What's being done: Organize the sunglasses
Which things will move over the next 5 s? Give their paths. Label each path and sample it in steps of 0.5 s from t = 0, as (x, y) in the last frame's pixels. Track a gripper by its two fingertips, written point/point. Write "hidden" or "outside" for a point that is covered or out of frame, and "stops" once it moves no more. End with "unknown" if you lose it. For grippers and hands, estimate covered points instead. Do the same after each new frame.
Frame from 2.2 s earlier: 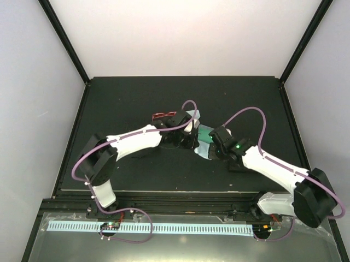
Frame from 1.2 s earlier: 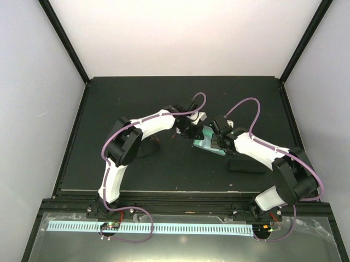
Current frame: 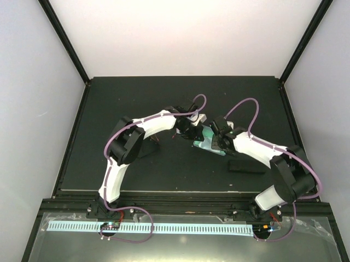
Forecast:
robot's left gripper: (203, 141)/(203, 141) (204, 140)/(204, 140) (204, 135)/(205, 135) (202, 137)/(202, 137) (202, 139)/(203, 139) (203, 139)/(203, 139) (202, 140)/(202, 140) (202, 140)/(202, 140) (201, 134)/(203, 134) (205, 138)/(206, 138) (203, 142)/(204, 142)

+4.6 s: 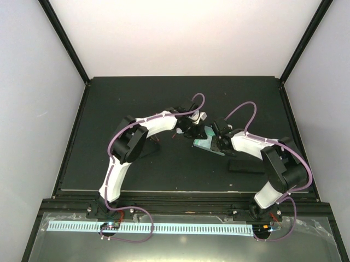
dark round sunglasses: (145, 144) (145, 144) (145, 144) (145, 144) (145, 144) (145, 144) (147, 146) (149, 148) (155, 145) (167, 133) (168, 132)
robot's left gripper: (206, 139)/(207, 139) (202, 141)/(203, 141) (198, 138)/(200, 139) (175, 125)/(183, 124) (133, 131)/(144, 127) (128, 142)/(139, 137) (128, 142)/(139, 137) (128, 143)/(138, 137) (127, 141)/(137, 136) (141, 129)/(149, 126) (158, 126)/(160, 127)
robot's right gripper: (218, 146)/(220, 147) (218, 146)/(220, 146) (223, 142)/(227, 143) (211, 135)/(220, 136) (175, 145)/(187, 144) (163, 152)/(173, 151) (155, 153)/(163, 153) (157, 146)/(162, 148) (167, 140)/(167, 140) (176, 114)/(176, 114) (170, 113)/(170, 113)

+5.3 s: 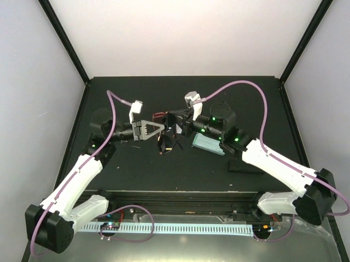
dark round sunglasses: (169, 134) (172, 130) (173, 125) (172, 117) (170, 113) (172, 115) (175, 120) (176, 126) (186, 127) (201, 131) (209, 141)
robot's left gripper: (164, 127)/(164, 127) (169, 130)/(169, 130) (168, 125)/(168, 125) (165, 116)/(165, 116) (165, 111)/(165, 112) (165, 113)/(165, 114) (168, 122)/(169, 123) (168, 130)/(168, 131) (178, 127)/(178, 127) (201, 135)/(201, 135) (207, 141)/(207, 142)
robot's right gripper: (170, 114)/(170, 114) (176, 111)/(177, 110) (192, 114)/(199, 109) (196, 112)/(202, 109) (172, 125)/(173, 124) (180, 121)/(182, 119) (198, 109)/(202, 108) (176, 114)/(180, 109) (197, 107)/(205, 104) (243, 108)/(253, 111) (244, 118)/(254, 120)

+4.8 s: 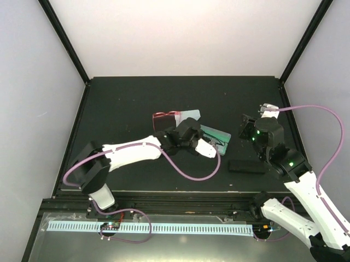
robot's left gripper: (208, 140)/(208, 140) (208, 145)/(208, 145) (210, 146)/(210, 146) (211, 147)/(210, 148) (211, 148)/(211, 149) (212, 145)/(211, 148) (217, 136)/(216, 141) (208, 133)/(209, 139) (175, 118)/(186, 124) (171, 135)/(180, 138) (173, 138)/(182, 140)
robot's right gripper: (243, 116)/(253, 118) (244, 120)/(253, 123) (241, 122)/(250, 125) (240, 124)/(249, 126) (239, 124)/(249, 127) (239, 124)/(248, 127) (241, 124)/(251, 127) (237, 123)/(246, 126) (226, 138)/(235, 140) (221, 142)/(228, 144) (218, 141)/(225, 143)

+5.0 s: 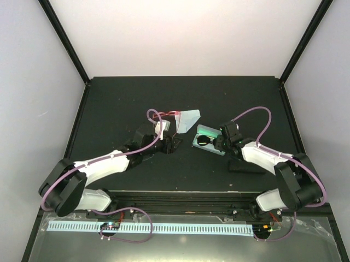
grey glasses case with green lining: (211, 140) (211, 140) (211, 140) (211, 140) (211, 142) (210, 144) (210, 144) (209, 147) (208, 148) (215, 135) (220, 119)
robot's left gripper: (174, 138)/(182, 140) (178, 144)/(185, 145) (193, 151)/(197, 151) (198, 150)/(200, 150) (198, 148)/(199, 148) (190, 153)/(190, 153) (173, 143)/(178, 143) (165, 145)/(171, 145) (163, 146)/(170, 147) (161, 145)/(168, 145) (161, 137)/(169, 137)
robot's right gripper: (217, 141)/(225, 143) (219, 131)/(227, 133) (212, 120)/(220, 122) (208, 126)/(216, 127) (207, 132)/(214, 133) (205, 137)/(215, 139) (203, 135)/(221, 137) (199, 151)/(217, 149) (204, 157)/(218, 154) (211, 145)/(224, 143) (215, 124)/(227, 123)

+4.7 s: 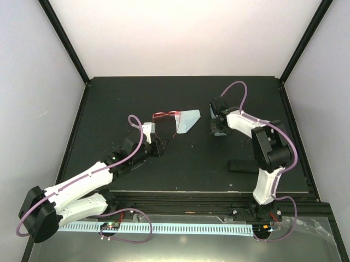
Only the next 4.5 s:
black glasses case: (247, 166) (247, 166) (247, 166) (240, 165) (217, 159) (202, 153) (196, 150) (194, 149) (185, 147) (172, 146)
robot's left gripper: (160, 140)/(168, 140) (163, 136)/(172, 136) (156, 133)/(174, 135) (155, 132)/(172, 135) (157, 135)/(174, 138) (160, 139)/(176, 140) (164, 140)/(179, 140) (162, 140)/(177, 140) (163, 143)/(174, 140) (170, 144)/(175, 142)
robot's right gripper: (214, 129)/(226, 128) (214, 125)/(231, 123) (238, 127)/(258, 134) (250, 155)/(263, 168) (222, 152)/(233, 165) (200, 152)/(214, 159) (199, 159)/(216, 154) (197, 161)/(206, 157) (184, 158)/(192, 154) (172, 156)/(177, 156)

